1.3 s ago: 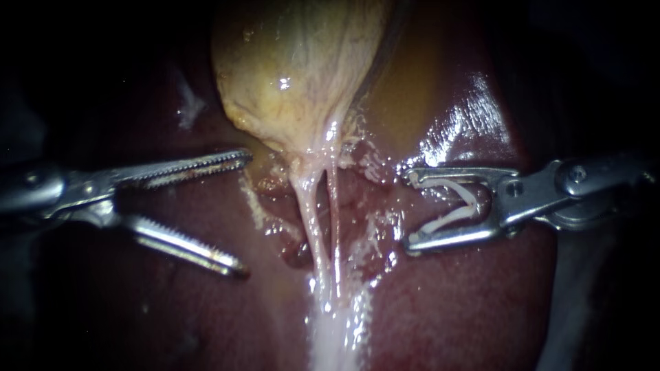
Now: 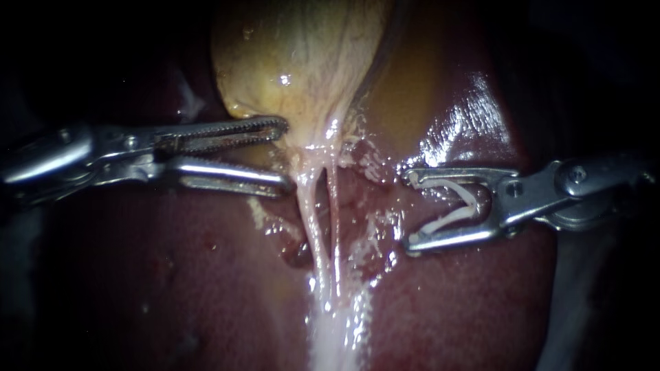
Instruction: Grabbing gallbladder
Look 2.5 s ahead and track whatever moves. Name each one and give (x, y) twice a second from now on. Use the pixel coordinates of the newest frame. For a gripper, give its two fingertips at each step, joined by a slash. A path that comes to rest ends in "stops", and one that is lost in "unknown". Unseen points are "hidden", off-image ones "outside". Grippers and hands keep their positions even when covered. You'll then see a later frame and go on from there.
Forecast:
left gripper: (287, 126)/(294, 189) (302, 134)/(308, 174) (300, 143)/(305, 169) (297, 153)/(301, 165) (285, 155)/(288, 164) (272, 156)/(275, 165)

